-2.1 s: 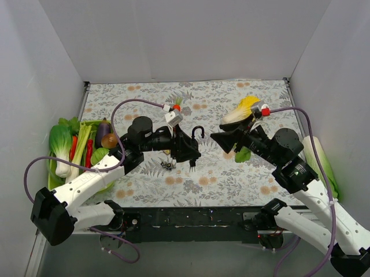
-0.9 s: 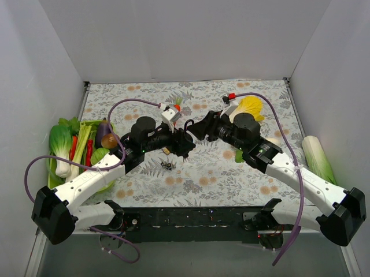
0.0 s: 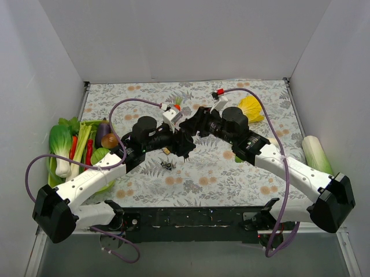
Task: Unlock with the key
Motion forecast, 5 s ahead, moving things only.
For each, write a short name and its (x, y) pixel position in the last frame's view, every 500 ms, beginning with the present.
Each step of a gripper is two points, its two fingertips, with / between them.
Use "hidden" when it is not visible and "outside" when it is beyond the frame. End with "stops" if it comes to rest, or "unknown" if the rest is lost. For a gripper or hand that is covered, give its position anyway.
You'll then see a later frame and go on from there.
black padlock with keys: (186, 137) (185, 138) (185, 139) (193, 149) (202, 157) (207, 153) (207, 148) (208, 147) stops
robot's left gripper: (187, 138)/(196, 145) (187, 137)/(195, 144) (186, 138)/(195, 144) (183, 136)/(199, 145) (181, 128)/(197, 137) stops
robot's right gripper: (179, 124)/(187, 123) (180, 124)/(184, 123) (184, 124)/(184, 124) (192, 136)/(192, 136) (204, 146)/(204, 146) (208, 141)/(208, 141) (206, 133)/(206, 133) (206, 131)/(206, 131) (209, 133)/(218, 130) (206, 140)/(219, 137) (207, 147)/(220, 144)

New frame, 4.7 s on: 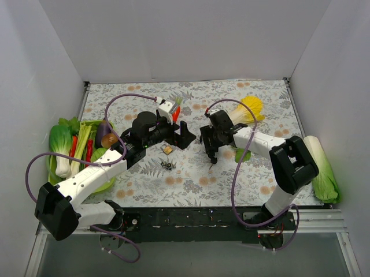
black padlock with keys: (211, 147) (211, 146) (214, 139) (214, 135) stops
small key with figurine keychain: (168, 166) (168, 166) (168, 166) (168, 166) (168, 166) (168, 166) (168, 166) (167, 168) (167, 169) (166, 175) (169, 179)
robot's left gripper: (179, 127)/(196, 136) (179, 126)/(196, 136) (178, 127)/(195, 136) (181, 129)/(197, 137) (179, 129)/(196, 137) (172, 151)/(186, 162) (167, 161)/(180, 171) (170, 164)/(181, 170) (170, 167)/(185, 173) (167, 174)/(185, 178) (166, 178)/(185, 181)
robot's right gripper: (206, 146)/(219, 142) (208, 148)/(218, 145) (211, 140)/(221, 139) (206, 128)/(221, 129) (209, 125)/(224, 124) (212, 127)/(227, 124) (214, 130)/(228, 127) (214, 131)/(228, 128) (213, 132)/(227, 129) stops

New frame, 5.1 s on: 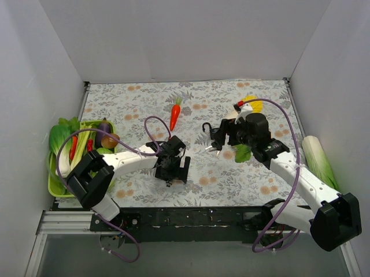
small key with figurine keychain: (169, 181) (181, 181) (196, 172) (201, 172) (201, 172) (201, 172) (202, 173) (200, 167) (190, 164) (184, 157) (184, 155)
robot's left gripper: (167, 180)/(186, 182) (177, 183)/(195, 182) (194, 172)/(211, 172) (175, 151)/(191, 150) (171, 133)/(186, 132) (165, 131)/(181, 132) (164, 130)/(180, 131) (170, 133)/(184, 136) (186, 144)/(185, 153) (186, 151)/(179, 164) (185, 154)/(180, 163)
robot's right gripper: (213, 135)/(226, 133) (213, 138)/(226, 136) (215, 138)/(229, 136) (215, 151)/(228, 148) (200, 174)/(211, 171) (197, 172)/(207, 170) (199, 172)/(203, 171) (197, 167)/(200, 165) (183, 159)/(184, 156) (179, 156)/(180, 154) (181, 149)/(182, 146)

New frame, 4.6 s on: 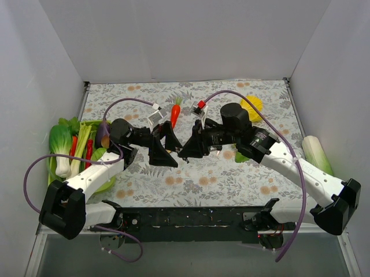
small key with figurine keychain: (183, 155) (184, 154) (186, 153) (186, 154) (185, 157) (186, 161) (193, 179) stops
robot's left gripper: (186, 152)/(179, 164) (185, 153)/(181, 161) (185, 153)/(184, 155) (186, 153)/(185, 154) (186, 155)/(186, 155) (186, 165)/(186, 165) (190, 177)/(191, 177) stops
robot's right gripper: (179, 154)/(180, 151) (181, 150)/(182, 147) (181, 150)/(182, 148) (185, 149)/(186, 147) (193, 153)/(195, 151) (193, 162)/(198, 153) (192, 170)/(193, 162) (191, 172)/(191, 168) stops

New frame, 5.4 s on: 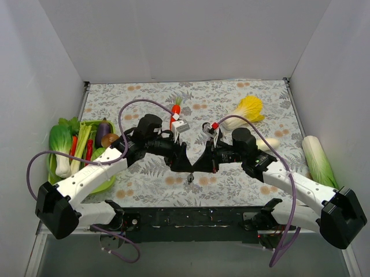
small key with figurine keychain: (191, 177) (193, 165) (194, 155) (193, 150) (192, 150) (193, 149) (191, 154) (193, 163) (194, 164) (194, 164) (194, 167)
robot's left gripper: (189, 161)/(194, 170) (184, 149)/(193, 158) (188, 139)/(193, 145) (190, 139)/(192, 141) (192, 138)/(193, 140) (193, 138)/(193, 139) (192, 141)/(193, 142) (194, 150)/(195, 151) (194, 154)/(194, 155) stops
robot's right gripper: (190, 169)/(190, 169) (193, 159)/(193, 159) (196, 146)/(196, 146) (197, 141)/(197, 141) (196, 142)/(196, 142) (196, 141)/(196, 141) (196, 144)/(196, 144) (195, 156)/(197, 151) (193, 160)/(195, 154) (192, 161)/(192, 158) (191, 160)/(191, 160)

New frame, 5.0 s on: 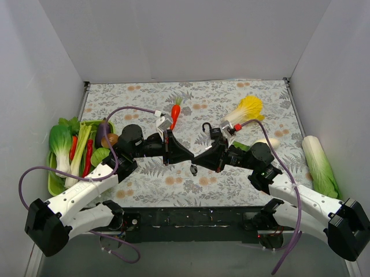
small key with figurine keychain: (194, 167) (194, 168) (193, 168) (196, 170) (195, 172) (193, 172) (192, 171) (202, 156) (208, 157) (211, 158) (211, 159)
robot's left gripper: (194, 155)/(194, 156) (194, 155)/(194, 156) (194, 157)/(194, 158) (194, 159)/(194, 160) (193, 159)/(193, 160) (193, 159)/(193, 160) (192, 150)/(195, 159) (177, 135)/(190, 140) (159, 152)/(176, 146) (164, 150)/(176, 146) (165, 146)/(178, 144)
robot's right gripper: (191, 160)/(191, 160) (191, 160)/(191, 160) (192, 168)/(192, 162) (193, 166)/(193, 163) (193, 166)/(193, 164) (192, 165)/(192, 165) (192, 164)/(192, 164) (202, 151)/(202, 151) (210, 149)/(210, 149) (212, 152)/(212, 152) (212, 152)/(212, 152)

